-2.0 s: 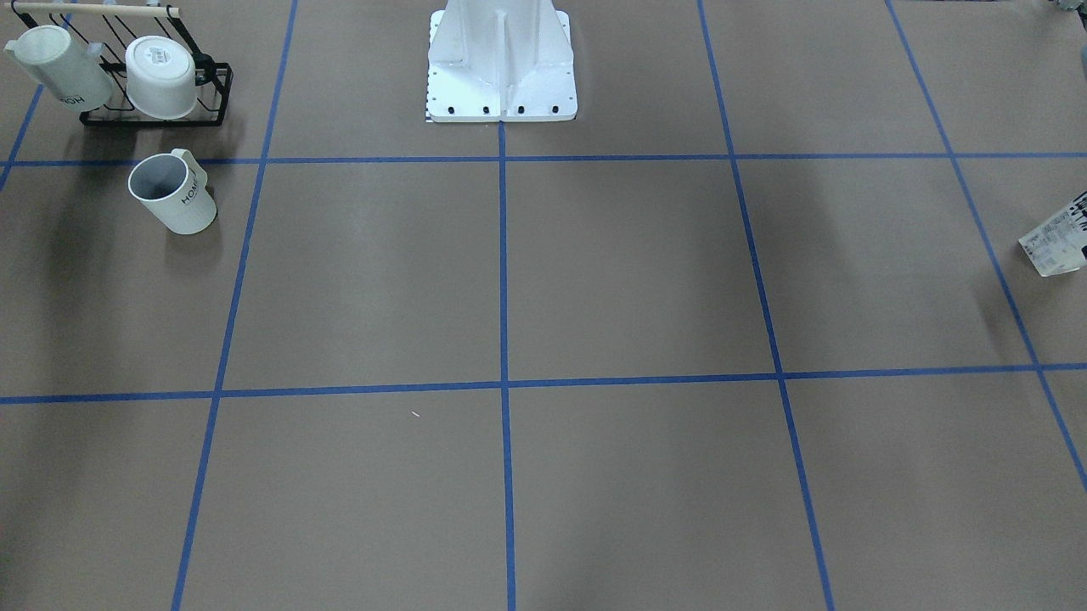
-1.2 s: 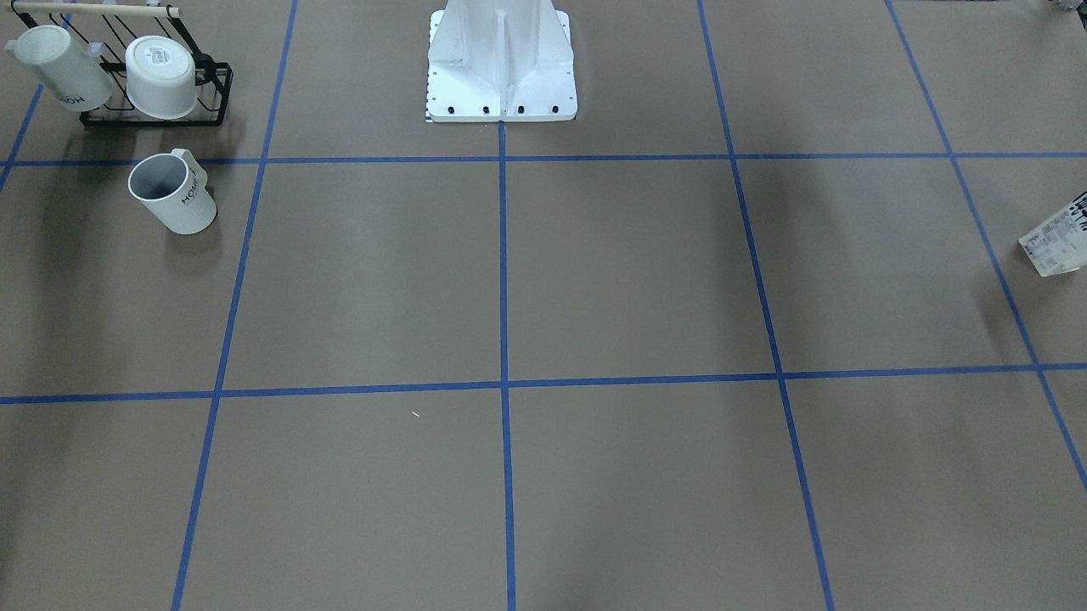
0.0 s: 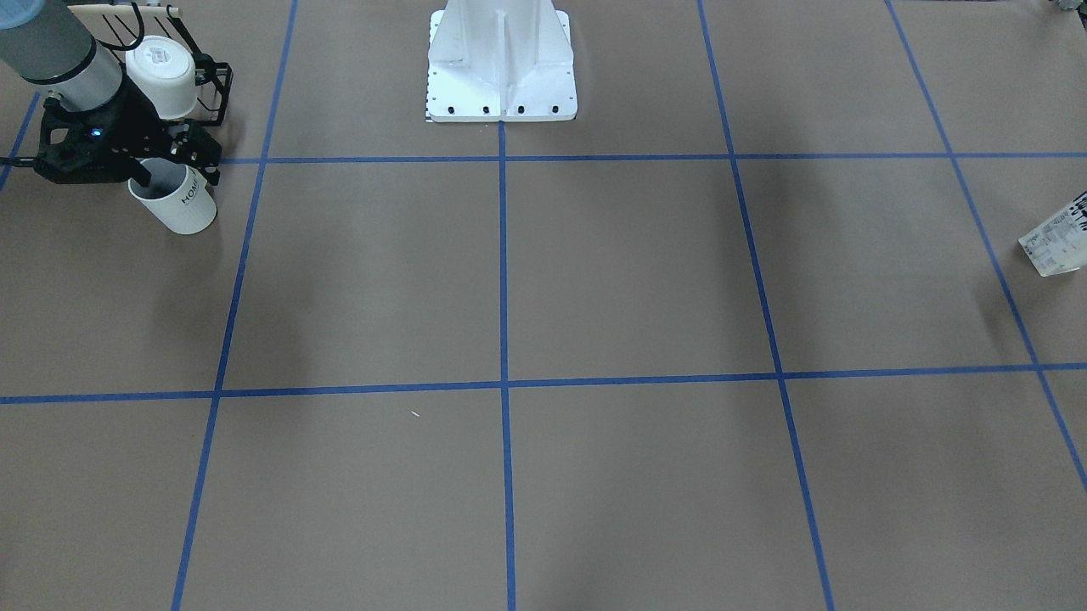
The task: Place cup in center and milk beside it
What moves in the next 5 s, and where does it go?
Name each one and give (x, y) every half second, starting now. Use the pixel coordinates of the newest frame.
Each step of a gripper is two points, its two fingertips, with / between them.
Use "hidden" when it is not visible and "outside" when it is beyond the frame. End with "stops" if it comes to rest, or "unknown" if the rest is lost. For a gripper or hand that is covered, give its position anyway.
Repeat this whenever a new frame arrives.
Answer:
white mug: (173, 192) (173, 192) (173, 192) (214, 209) (263, 229) (370, 295) (479, 363) (499, 366) (511, 368) stops
left gripper: (216, 165)/(211, 182) (209, 168)/(202, 182) (202, 171)/(193, 183) (239, 187)/(229, 198) (285, 206)/(275, 216) (385, 275)/(378, 286) (488, 346)/(485, 360) (518, 341)/(511, 358) (446, 324)/(437, 341) (259, 294)/(252, 309) (184, 278)/(178, 291)

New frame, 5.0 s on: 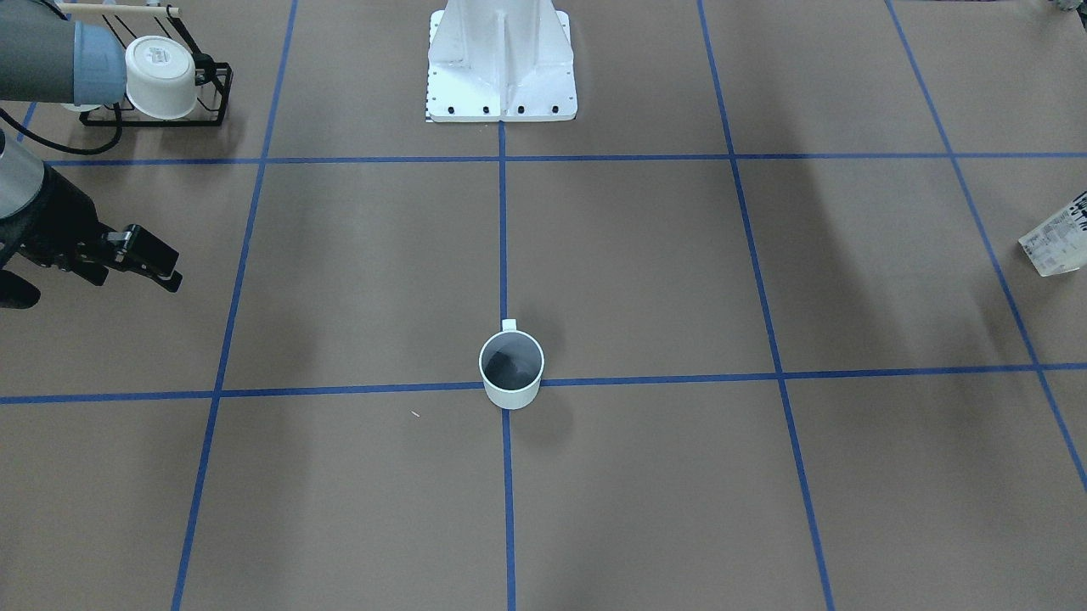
blue and white milk carton: (1073, 229) (1073, 229) (1073, 229) (1051, 273) (1025, 327) (811, 368) (642, 363) (597, 364) (593, 366) stops
left gripper: (180, 277)/(173, 290) (175, 276)/(168, 289) (169, 275)/(162, 289) (160, 268)/(153, 281) (150, 260)/(143, 272) (133, 258)/(126, 270) (119, 259)/(112, 273) (110, 261)/(103, 275) (104, 264)/(96, 277) (97, 266)/(88, 279) outside
right gripper: outside outside outside outside outside (840, 322)/(847, 355) (643, 322)/(648, 353) (649, 306)/(654, 333) (724, 283)/(729, 306) (799, 260)/(804, 280) outside

